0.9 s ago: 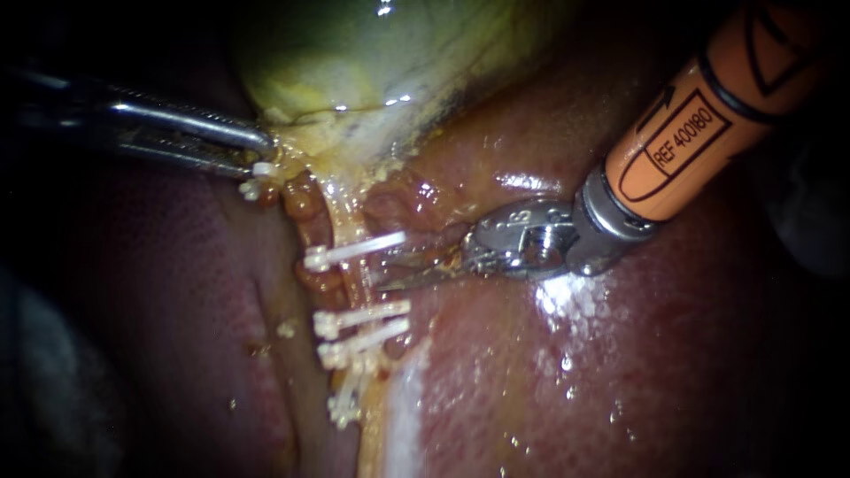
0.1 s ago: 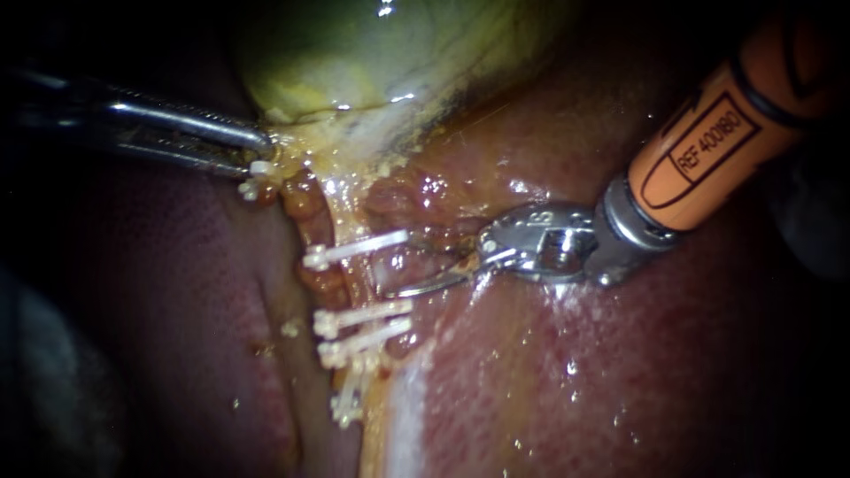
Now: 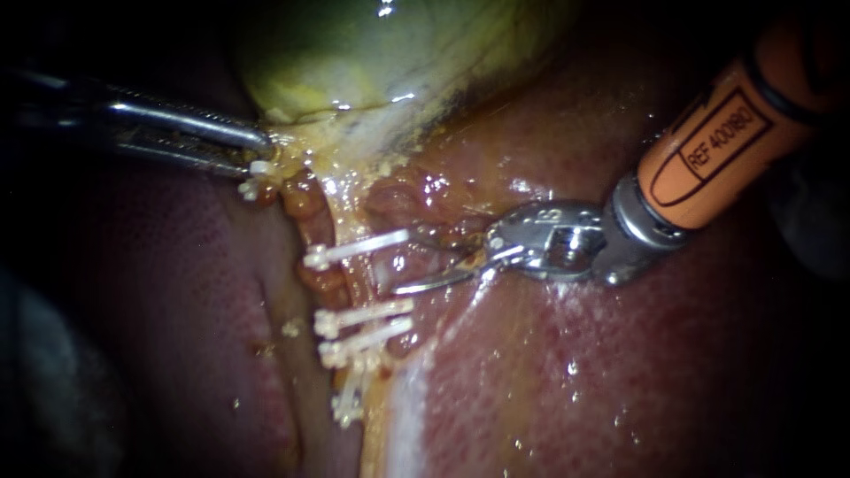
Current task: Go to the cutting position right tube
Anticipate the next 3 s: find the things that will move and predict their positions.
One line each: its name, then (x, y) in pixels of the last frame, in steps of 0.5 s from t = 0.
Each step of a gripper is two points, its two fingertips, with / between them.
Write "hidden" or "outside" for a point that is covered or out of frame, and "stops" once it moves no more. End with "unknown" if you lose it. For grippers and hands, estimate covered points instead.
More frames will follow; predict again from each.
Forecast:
pale tube with white clips: (363, 317) (363, 317) (363, 317) (363, 317) (355, 321) (346, 322) (340, 320)
right gripper: (409, 231)/(393, 292) (406, 240)/(398, 308) (388, 256)/(380, 327) (368, 268)/(355, 335) (326, 276)/(316, 340) (281, 275)/(278, 340) (250, 267)/(256, 333)

